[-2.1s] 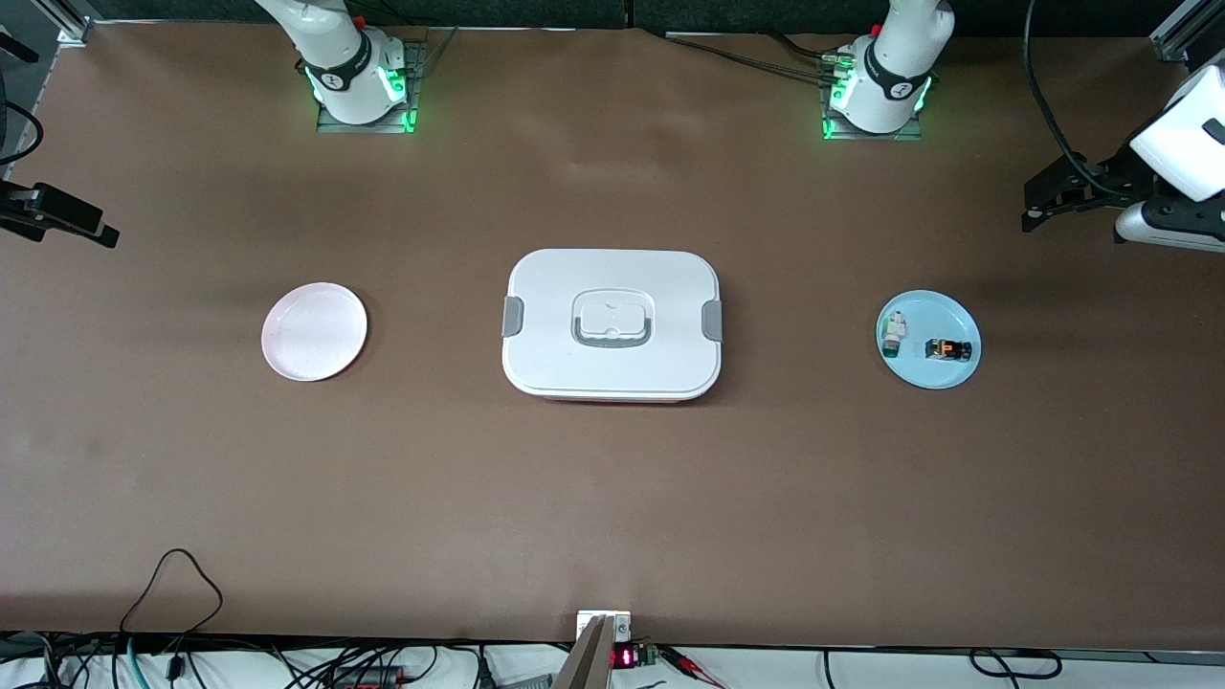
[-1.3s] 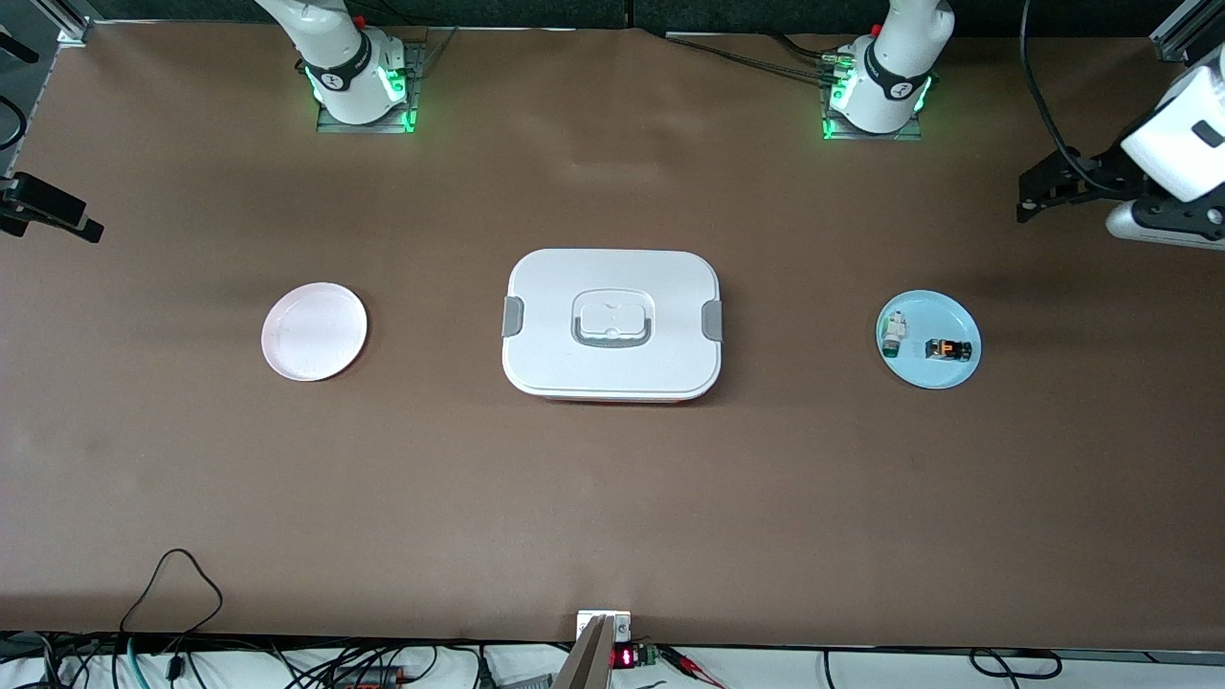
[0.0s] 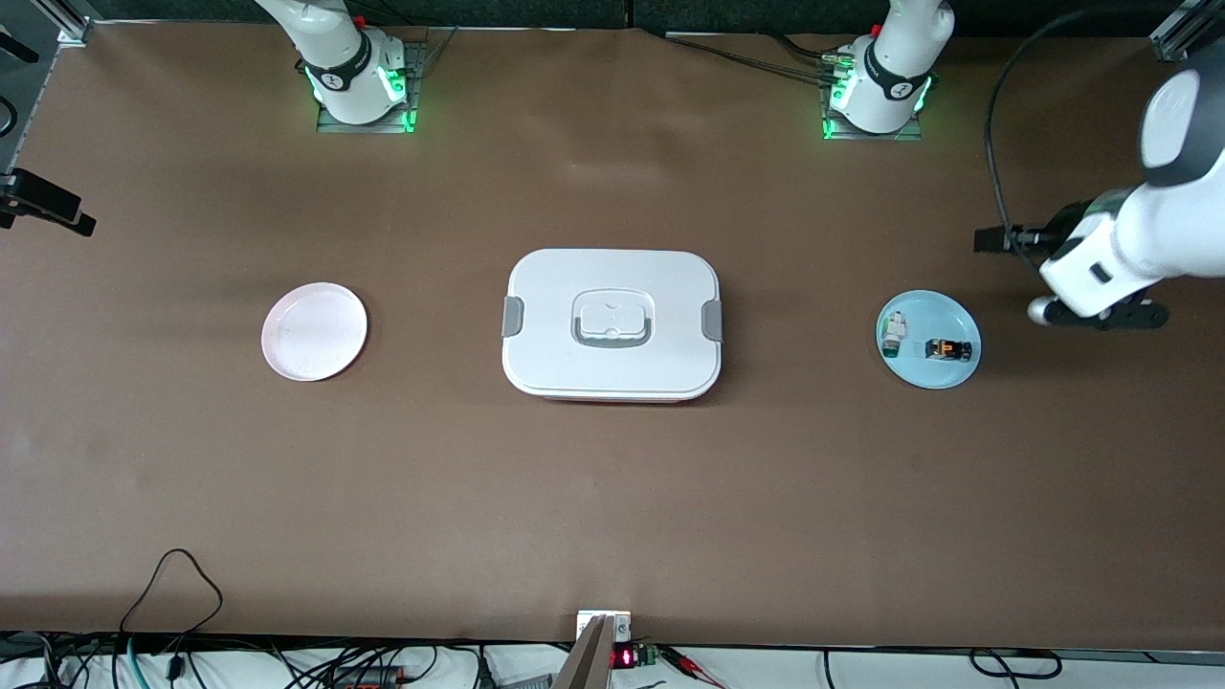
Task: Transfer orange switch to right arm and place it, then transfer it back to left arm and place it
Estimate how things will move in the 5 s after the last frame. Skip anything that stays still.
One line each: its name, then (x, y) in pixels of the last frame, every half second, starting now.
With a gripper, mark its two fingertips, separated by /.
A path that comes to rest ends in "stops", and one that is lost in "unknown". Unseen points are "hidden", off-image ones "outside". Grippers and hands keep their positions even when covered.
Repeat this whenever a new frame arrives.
orange and black switch: (947, 350) (947, 350) (947, 350) (947, 350) (947, 350) (947, 350) (947, 350) (940, 332) (933, 314) (886, 252) (832, 183)
robot's left gripper: (978, 242)/(1047, 244) (948, 296)/(1007, 295) (929, 327)/(983, 329) (926, 347)/(976, 353) (921, 347)/(971, 354) (924, 346)/(972, 353) (922, 343)/(968, 350) (923, 337)/(959, 345) (921, 310)/(958, 323) (874, 251)/(913, 256) (812, 184)/(854, 172)
robot's right gripper: (15, 221)/(89, 229) (14, 221)/(89, 228) (14, 220)/(88, 228) (10, 220)/(84, 228) (6, 219)/(81, 228) (7, 220)/(82, 228) (8, 220)/(83, 228) (8, 220)/(83, 228) (8, 220)/(83, 228) outside/(73, 227) (47, 244)/(121, 247)

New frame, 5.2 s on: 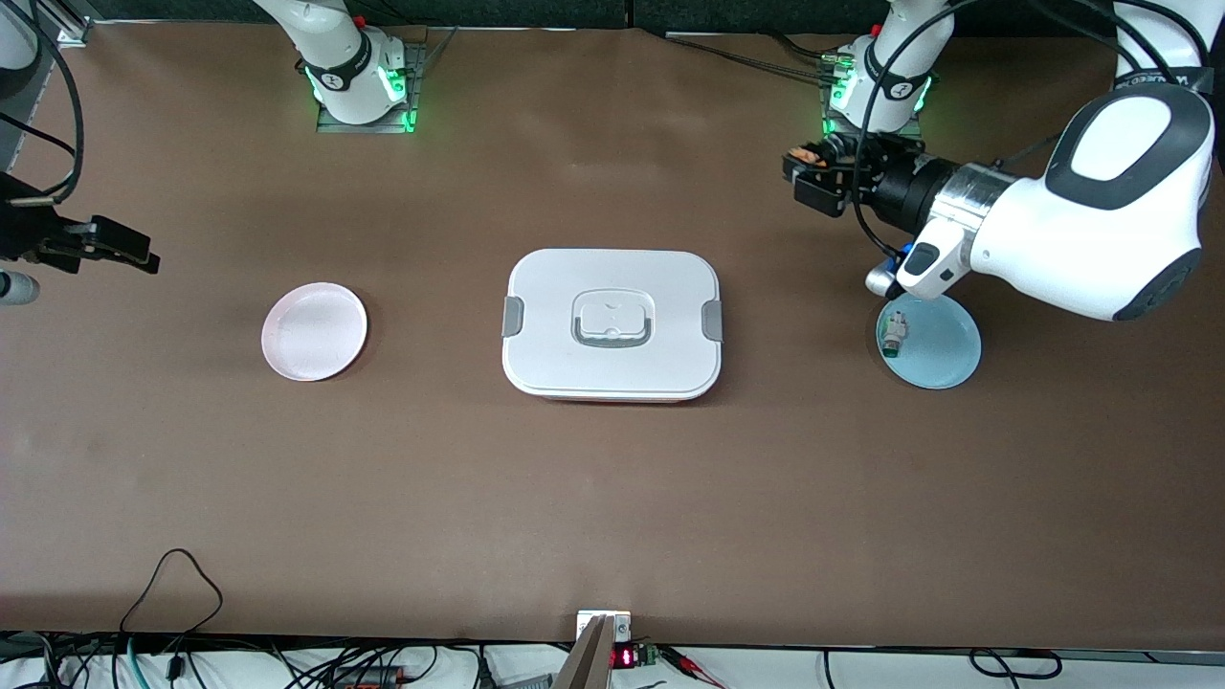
orange and black switch: (810, 153) (687, 117) (572, 142) (562, 154) (560, 159) stops
robot's left gripper: (782, 158)/(822, 136) (650, 126)/(687, 83) (549, 162)/(576, 106) (537, 181)/(561, 122) (537, 182)/(560, 122) (538, 183)/(561, 124) stops
robot's right gripper: (80, 266)/(152, 266) (112, 258)/(173, 256) (183, 236)/(220, 222) (261, 250)/(261, 223) (370, 255)/(353, 218) (451, 254)/(437, 213) (541, 241)/(534, 202) (562, 235)/(554, 199) (572, 219)/(566, 183) (570, 202)/(563, 165) (573, 196)/(568, 163)

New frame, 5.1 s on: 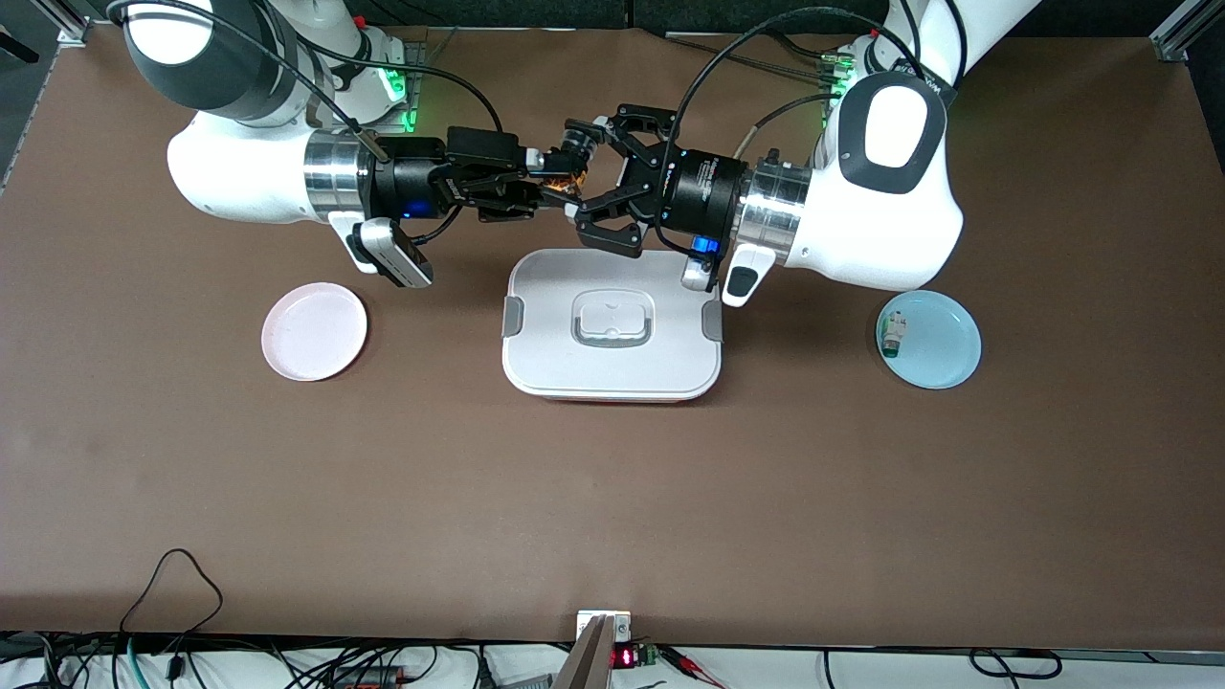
orange and black switch: (567, 165) (567, 165) (567, 165) (563, 167) (544, 168) (491, 167) (431, 193) (365, 219) (299, 239) hidden hidden
robot's left gripper: (543, 191)/(565, 130) (542, 190)/(565, 129) (542, 190)/(565, 129) (546, 204)/(575, 125) (550, 208)/(577, 129) (559, 179)/(597, 121) (588, 109)/(646, 107) (658, 125)/(716, 156) (775, 168)/(831, 208) (897, 173)/(961, 210) (1012, 219)/(1089, 239)
robot's right gripper: (575, 195)/(571, 165) (578, 191)/(576, 173) (578, 191)/(576, 173) (578, 192)/(575, 173) (557, 195)/(553, 175) (506, 190)/(500, 170) (449, 214)/(450, 196) (379, 238)/(387, 221) (300, 258)/(312, 240) (265, 286)/(276, 267) (277, 309)/(286, 291)

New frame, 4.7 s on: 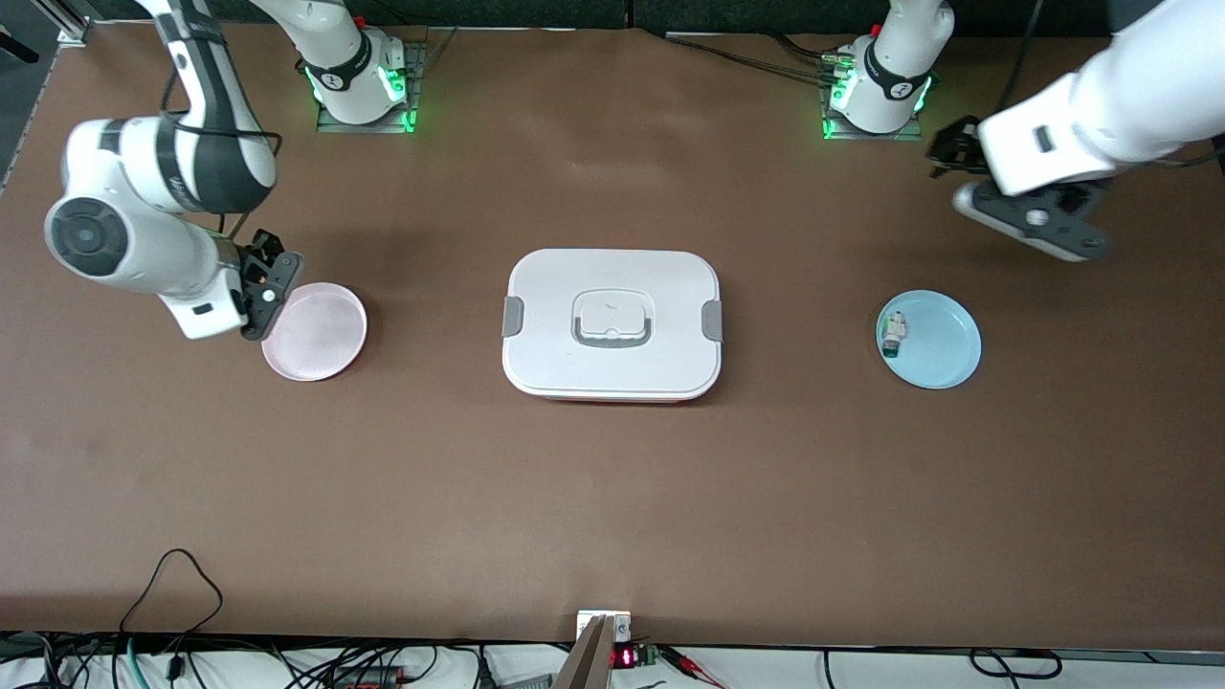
robot's left gripper: (935, 172)/(1006, 203) (1044, 248)/(1126, 265) (1034, 176)/(1115, 193) (1029, 176)/(1107, 193) (1070, 184)/(1148, 205) (1017, 175)/(1099, 188) (1023, 176)/(1104, 191) (1030, 180)/(1111, 195) (1028, 189)/(1111, 203) stops
robot's right gripper: (271, 295)/(281, 276) (278, 314)/(286, 296) (300, 327)/(305, 309) (315, 335)/(320, 318) (312, 341)/(322, 307) (266, 334)/(302, 292) (224, 307)/(280, 281) (162, 260)/(232, 241) (55, 250)/(142, 248) (20, 241)/(101, 249) (44, 234)/(123, 241)

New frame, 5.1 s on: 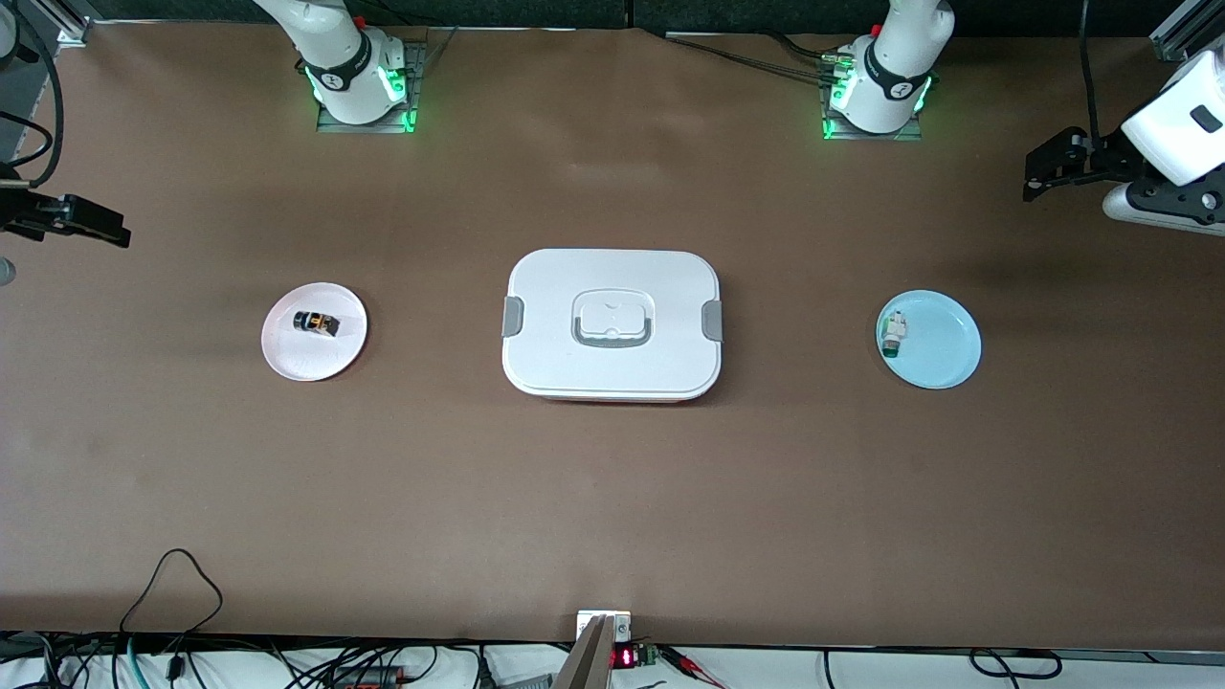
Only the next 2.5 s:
robot's right gripper: (46, 232)/(124, 238) (73, 234)/(147, 240) (52, 207)/(129, 215) (57, 206)/(137, 212) (49, 204)/(131, 211) (45, 204)/(128, 210)

